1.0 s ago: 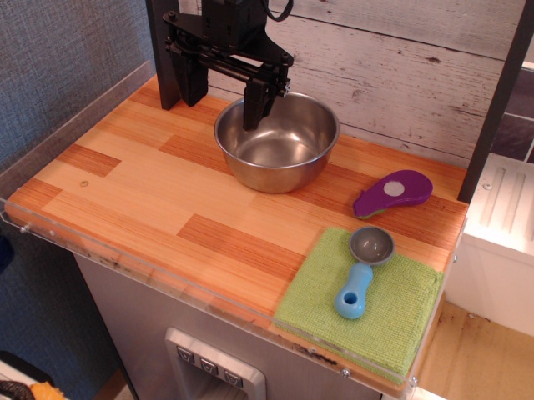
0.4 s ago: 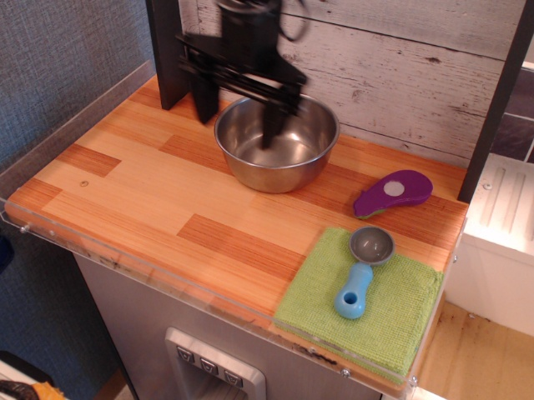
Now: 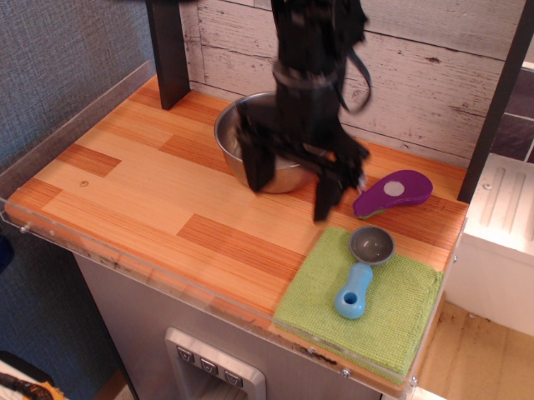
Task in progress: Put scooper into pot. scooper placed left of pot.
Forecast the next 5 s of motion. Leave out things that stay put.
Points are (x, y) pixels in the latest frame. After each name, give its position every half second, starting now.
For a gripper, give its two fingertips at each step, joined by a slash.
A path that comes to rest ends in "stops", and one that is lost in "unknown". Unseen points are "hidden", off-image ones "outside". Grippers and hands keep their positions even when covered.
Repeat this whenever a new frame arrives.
blue-handled gray scooper: (362, 272) (362, 272) (362, 272) (361, 270) (355, 267) (345, 223) (249, 117) (181, 83) (181, 88) (185, 123) (184, 129)
black robot gripper: (256, 191)/(320, 221) (280, 231)/(343, 267) (305, 272)/(367, 313) (302, 285)/(363, 324) (320, 299)/(351, 321) (310, 256)/(345, 276) (219, 148)/(249, 161) (153, 110)/(177, 120) (152, 111)/(173, 120) (141, 121)/(177, 137) (130, 127)/(170, 144)

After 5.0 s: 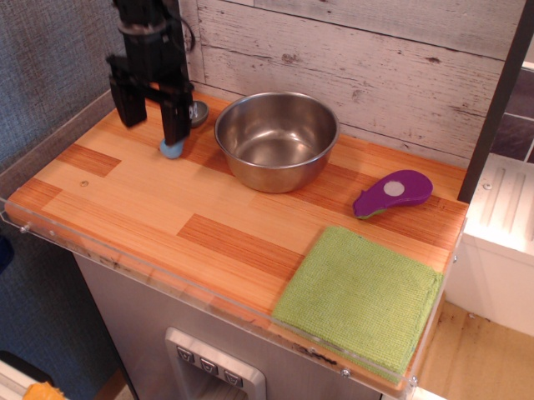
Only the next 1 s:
black robot gripper: (130, 127)/(170, 144) (121, 107)/(173, 126) (144, 118)/(194, 140)

